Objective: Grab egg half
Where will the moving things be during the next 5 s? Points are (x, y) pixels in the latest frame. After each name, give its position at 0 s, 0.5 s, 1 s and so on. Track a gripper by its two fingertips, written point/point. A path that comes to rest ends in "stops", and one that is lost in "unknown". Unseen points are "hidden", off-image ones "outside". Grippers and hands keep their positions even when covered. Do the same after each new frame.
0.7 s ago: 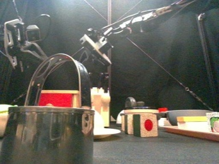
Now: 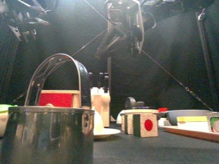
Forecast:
left gripper: (48, 23)/(46, 24) (46, 30)/(43, 30) (43, 40)/(39, 41) (38, 57)/(34, 58) (34, 70)/(30, 71) (37, 69)/(33, 70) (40, 68)/(36, 69) (42, 68)/(38, 69) (40, 69)/(37, 70) (40, 71)/(36, 72) (39, 71)/(36, 72)
right gripper: (96, 57)/(101, 58) (121, 60)/(125, 61) (133, 68)/(137, 69) (127, 82)/(131, 83) (120, 95)/(125, 96) (108, 102)/(116, 104) (96, 110)/(108, 111) (87, 117)/(102, 119) (87, 126)/(106, 126) (88, 127)/(106, 126) (91, 128)/(104, 126)

